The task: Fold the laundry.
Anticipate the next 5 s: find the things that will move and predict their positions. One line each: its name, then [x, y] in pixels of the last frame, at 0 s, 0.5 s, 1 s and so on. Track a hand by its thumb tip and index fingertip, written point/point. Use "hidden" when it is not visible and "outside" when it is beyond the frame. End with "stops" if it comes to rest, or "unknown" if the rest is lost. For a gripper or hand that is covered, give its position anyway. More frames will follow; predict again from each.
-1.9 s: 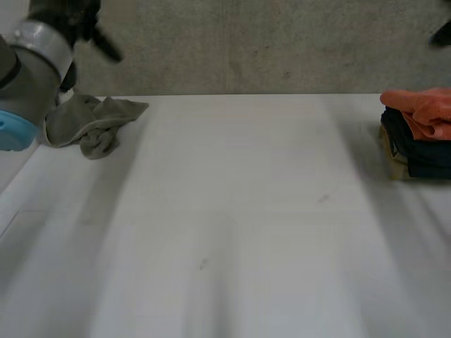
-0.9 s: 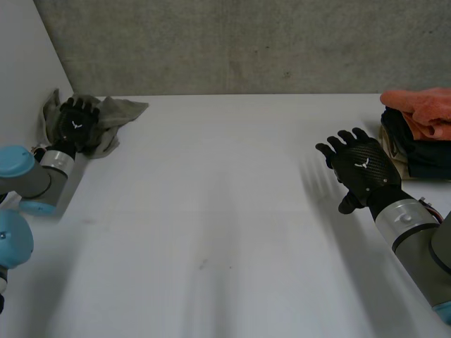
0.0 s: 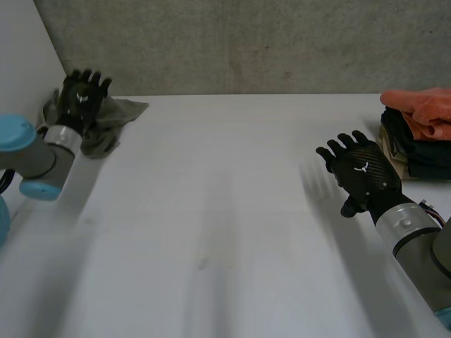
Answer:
grey towel: [87, 123] [87, 123] [156, 148] [220, 190] [235, 210] [228, 202] [227, 196] [232, 196] [236, 196] [236, 164] [236, 155]
left robot hand: [97, 127]/[109, 80] [100, 141]/[104, 118] [180, 139]/[191, 110] [197, 164]/[211, 119] [151, 180]/[164, 136] [126, 160]/[136, 137] [121, 154]/[130, 130] [141, 201]/[155, 159] [161, 249]/[180, 189] [94, 139]/[103, 107] [81, 121]/[89, 97]
right robot hand: [345, 214]/[318, 150] [345, 214]/[318, 152] [356, 209]/[331, 145] [346, 239]/[320, 173] [319, 279]/[296, 226] [333, 237]/[315, 207] [371, 168]/[353, 139] [356, 174]/[342, 148] [341, 180]/[332, 156] [389, 136]/[372, 109] [395, 139]/[376, 112]

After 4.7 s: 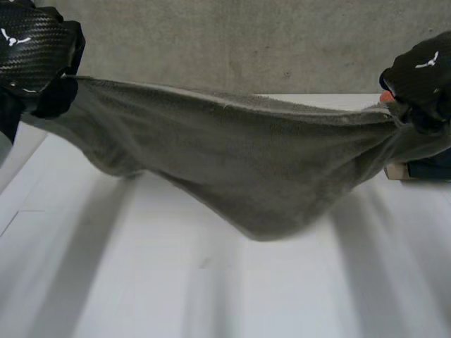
grey towel: [236, 151] [237, 157] [237, 162] [242, 213] [248, 191] [248, 191] [266, 195] [245, 193] [227, 201] [236, 214] [233, 220]
left robot hand: [67, 95]/[73, 75] [90, 138]/[100, 112] [114, 180]/[127, 149] [121, 253]/[136, 230] [141, 158]/[155, 131] [151, 174]/[171, 121] [155, 177]/[177, 113] [146, 167]/[164, 95] [152, 159]/[169, 82] [162, 163]/[181, 87] [189, 161]/[203, 81]
right robot hand: [409, 118]/[388, 90] [387, 152]/[368, 126] [365, 186]/[349, 162] [386, 240]/[365, 219] [367, 173]/[355, 148] [372, 212]/[358, 176] [414, 208]/[402, 181] [260, 208]/[253, 188] [245, 211]/[221, 174] [269, 193]/[249, 161] [268, 197]/[246, 135]

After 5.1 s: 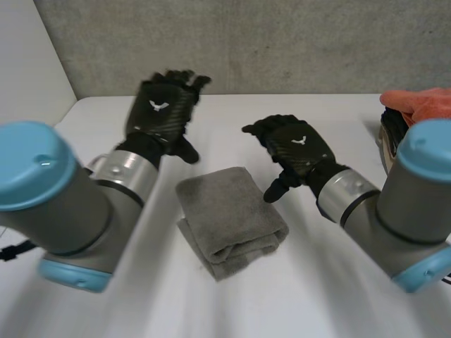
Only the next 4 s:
grey towel: [232, 221] [232, 221] [232, 221] [229, 214] [247, 175] [383, 124] [437, 110] [435, 109] hidden
left robot hand: [195, 160]/[209, 80] [196, 206]/[206, 138] [216, 180]/[245, 103] [239, 191]/[298, 109] [239, 188]/[300, 106] [243, 184]/[305, 98] [261, 181]/[331, 85] [192, 153]/[241, 61] [57, 109]/[61, 36]
right robot hand: [268, 199]/[244, 130] [277, 212]/[251, 155] [270, 223]/[236, 164] [245, 236]/[219, 193] [238, 194]/[222, 165] outside outside outside [342, 124]/[322, 44]

